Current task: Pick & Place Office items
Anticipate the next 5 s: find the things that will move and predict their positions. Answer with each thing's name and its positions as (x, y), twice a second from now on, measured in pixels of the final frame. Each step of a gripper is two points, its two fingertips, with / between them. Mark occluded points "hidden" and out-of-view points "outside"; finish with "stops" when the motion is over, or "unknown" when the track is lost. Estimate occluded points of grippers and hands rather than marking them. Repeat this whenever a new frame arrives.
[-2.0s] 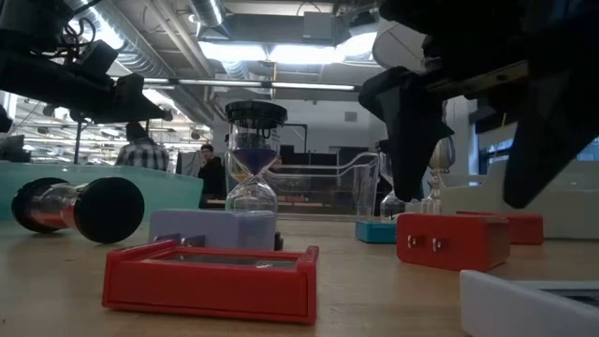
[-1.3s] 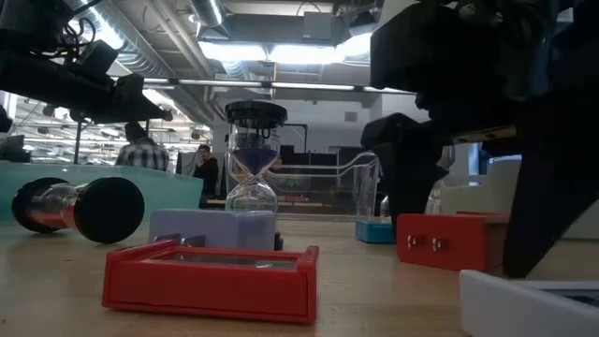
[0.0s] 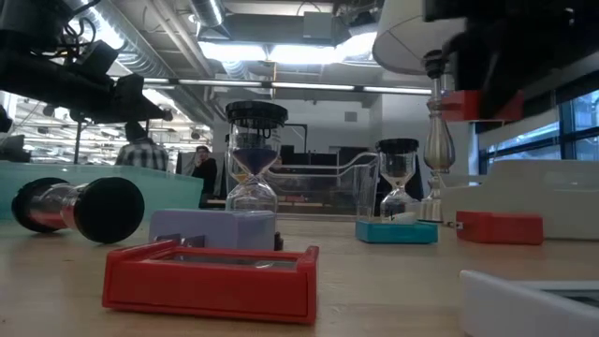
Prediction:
red digital timer: (482, 106) (509, 142) (535, 178) hidden hidden hidden hidden hidden hidden hidden hidden
robot's right gripper: (480, 119)/(460, 120) (517, 177)/(513, 172) (511, 201)/(507, 195) (503, 187)/(498, 182) (431, 82)/(430, 106) (425, 125)/(417, 141) (440, 137)/(424, 146) (464, 151)/(442, 158) (491, 191)/(454, 185) (509, 236)/(460, 219) (499, 235)/(462, 223)

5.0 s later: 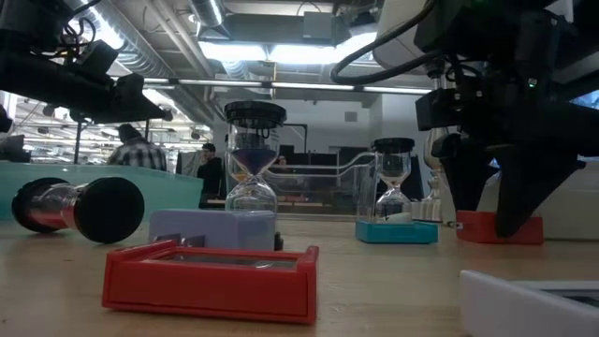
red digital timer: (500, 227) (498, 168) (496, 109) (535, 148) (552, 178) (559, 186) (565, 190) (571, 195) stops
robot's right gripper: (499, 235)/(462, 223) (486, 206)/(460, 202) (488, 111)/(472, 116) (530, 155)/(514, 154) (540, 179)/(523, 179) (543, 180)/(523, 181) (490, 118)/(480, 131) (422, 32)/(417, 61) (388, 9)/(391, 34) (379, 32)/(385, 51) (379, 35)/(384, 52)

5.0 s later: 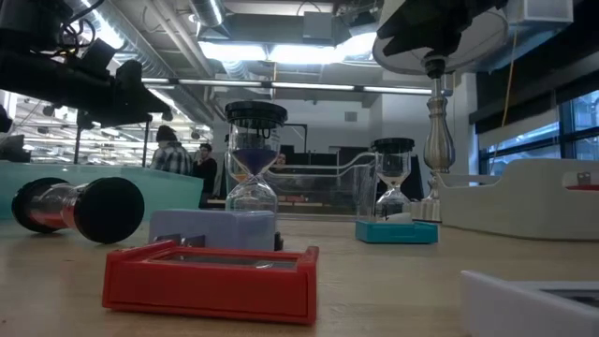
hourglass with black caps: hidden hidden hidden hidden hidden hidden hidden hidden (121, 105) (125, 130) (132, 173)
robot's left gripper: (152, 118)/(169, 110) (178, 87)/(184, 68) (202, 63)/(194, 27) (73, 86)/(65, 53) outside outside outside outside (83, 80)/(95, 68) (105, 106)/(116, 109) (133, 151)/(141, 154)

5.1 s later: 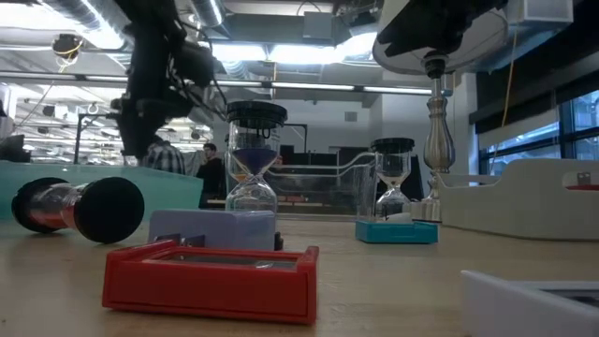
robot's left gripper: (131, 155)/(139, 158) (129, 158)/(138, 163) (130, 145)/(139, 149) (170, 116)/(176, 107) (105, 75)/(86, 45) outside outside outside outside outside outside
robot's right gripper: (379, 40)/(386, 53) (380, 42)/(386, 53) (379, 41)/(387, 54) (381, 43)/(387, 56) (382, 45)/(389, 59) (380, 45)/(389, 62) (371, 80)/(382, 93) (369, 79)/(381, 94) stops

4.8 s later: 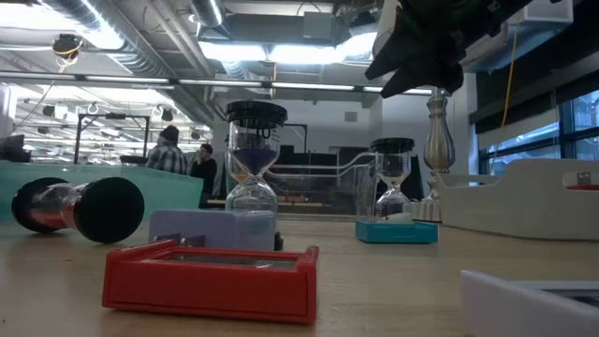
pale green hourglass: hidden hidden hidden hidden hidden (42, 58) (113, 40) (186, 24) (262, 15) (287, 13) (291, 19)
robot's left gripper: outside outside outside outside outside (77, 78)/(25, 84) (123, 64)/(101, 61) (215, 41)/(216, 48) (269, 31)/(278, 24) (291, 34)/(301, 27) (299, 39)/(307, 30)
robot's right gripper: (367, 76)/(381, 94) (367, 76)/(381, 95) (367, 76)/(381, 95) (367, 76)/(381, 95) (367, 76)/(381, 95) (366, 74)/(380, 93) (349, 40)/(361, 64) outside outside outside outside/(293, 12)

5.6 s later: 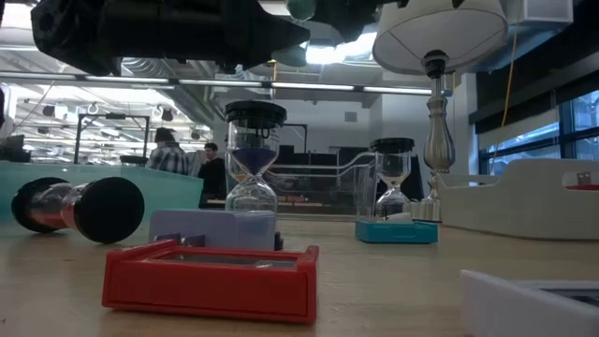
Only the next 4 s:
pale green hourglass: (296, 26) (296, 26) (295, 27) (266, 20) (219, 8) hidden hidden hidden hidden
robot's left gripper: (299, 45)/(308, 37) (299, 45)/(308, 37) (298, 43)/(308, 34) (284, 22)/(297, 5) (269, 2)/outside outside outside outside outside
robot's right gripper: outside/(292, 11) outside/(292, 7) outside/(291, 4) outside/(311, 8) outside outside outside stops

